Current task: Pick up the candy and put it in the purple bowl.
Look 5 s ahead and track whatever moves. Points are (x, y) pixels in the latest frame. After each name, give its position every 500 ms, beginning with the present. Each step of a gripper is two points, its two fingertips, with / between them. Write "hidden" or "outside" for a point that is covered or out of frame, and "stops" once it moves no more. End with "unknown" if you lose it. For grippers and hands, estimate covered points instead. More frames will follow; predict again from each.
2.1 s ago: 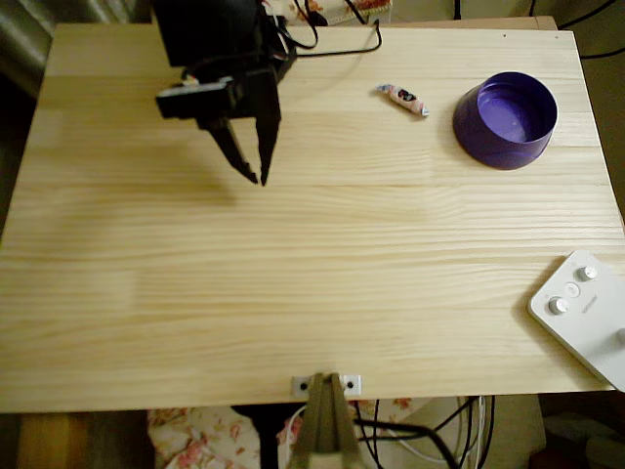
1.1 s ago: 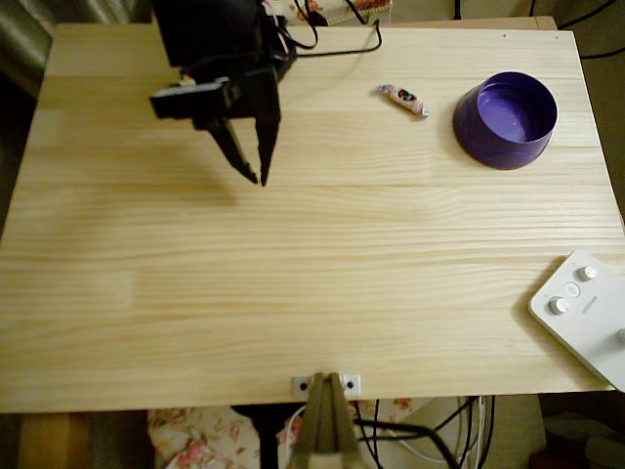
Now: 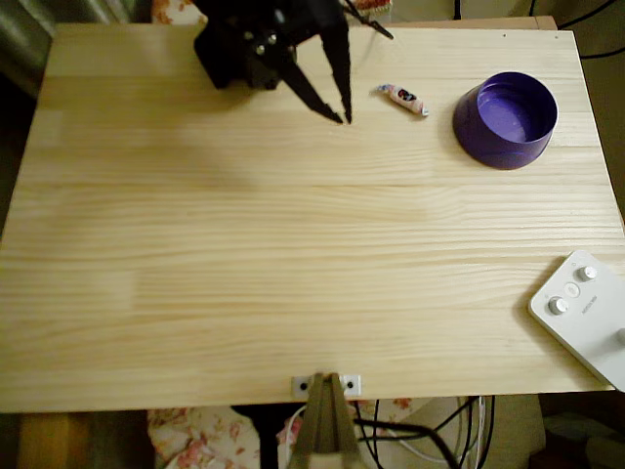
pink wrapped candy: (403, 100) (403, 100) (403, 100) (403, 100) (403, 100) (403, 100) (403, 100) (403, 100) (408, 96) (415, 92) (444, 78)
gripper: (346, 123)/(345, 124) (380, 102)/(379, 102) (412, 80)/(411, 80) (421, 61)/(420, 62) (408, 77)/(407, 77) (404, 85)/(397, 91) (401, 86)/(382, 103) (411, 91)/(388, 112) (420, 92)/(402, 108) (423, 92)/(416, 98) (435, 78)/(428, 85)

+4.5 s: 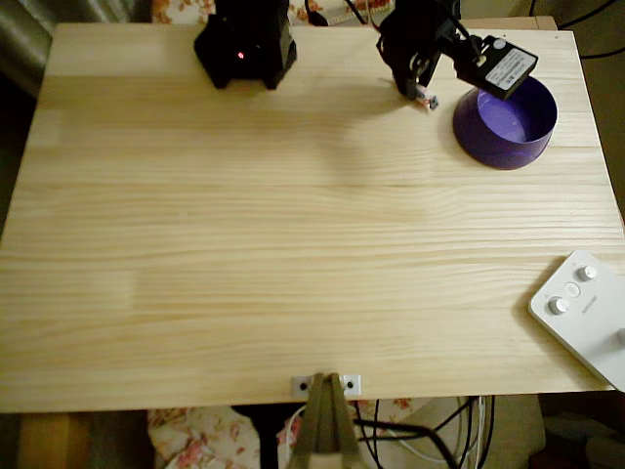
pink wrapped candy: (415, 92) (444, 78) (474, 68) (506, 73) (520, 88) (510, 121) stops
gripper: (423, 92)/(416, 98) (435, 78)/(428, 85) (485, 68)/(479, 77) (534, 82)/(528, 92) (530, 82)/(524, 92) (530, 81)/(514, 107) (502, 86)/(501, 87) (405, 161)/(404, 161) (318, 187)/(318, 188) (271, 188)/(270, 188) (263, 190)/(261, 190)

